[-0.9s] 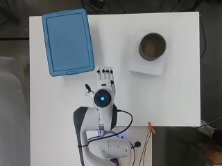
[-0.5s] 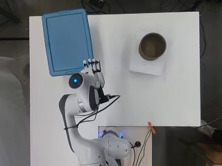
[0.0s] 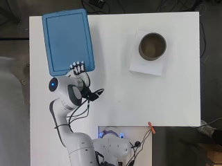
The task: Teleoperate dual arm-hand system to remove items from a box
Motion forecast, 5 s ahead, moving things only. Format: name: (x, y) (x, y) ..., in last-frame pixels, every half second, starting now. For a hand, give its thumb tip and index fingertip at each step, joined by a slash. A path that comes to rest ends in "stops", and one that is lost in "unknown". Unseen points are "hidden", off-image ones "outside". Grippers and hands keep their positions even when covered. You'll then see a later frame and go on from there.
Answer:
blue plastic lid: (68, 43) (68, 43) (68, 42) (68, 34) (68, 28) (68, 28) (68, 28) (66, 22) (65, 17) (65, 16) (64, 11)
five-fingered robot hand: (67, 76)/(71, 66) (63, 74)/(66, 63) (64, 72)/(67, 61) (65, 64)/(69, 52) (64, 60)/(70, 48) (70, 64)/(76, 55) (73, 66)/(78, 61) (68, 61)/(74, 58) (66, 55)/(71, 50) (67, 55)/(72, 49) (65, 50)/(70, 45)

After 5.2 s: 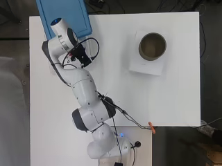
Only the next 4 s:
blue plastic lid: (63, 7) (79, 10) (89, 11) stops
small snack packet: (72, 46) (72, 46) (72, 46) (72, 46) (98, 43) (131, 35) (157, 24) hidden hidden
five-fingered robot hand: (64, 48)/(69, 42) (62, 51)/(64, 43) (62, 49)/(65, 38) (65, 48)/(68, 40) (92, 47)/(96, 40) (126, 39)/(129, 31) (154, 29)/(157, 20) (153, 39)/(156, 31) (146, 34)/(152, 24)

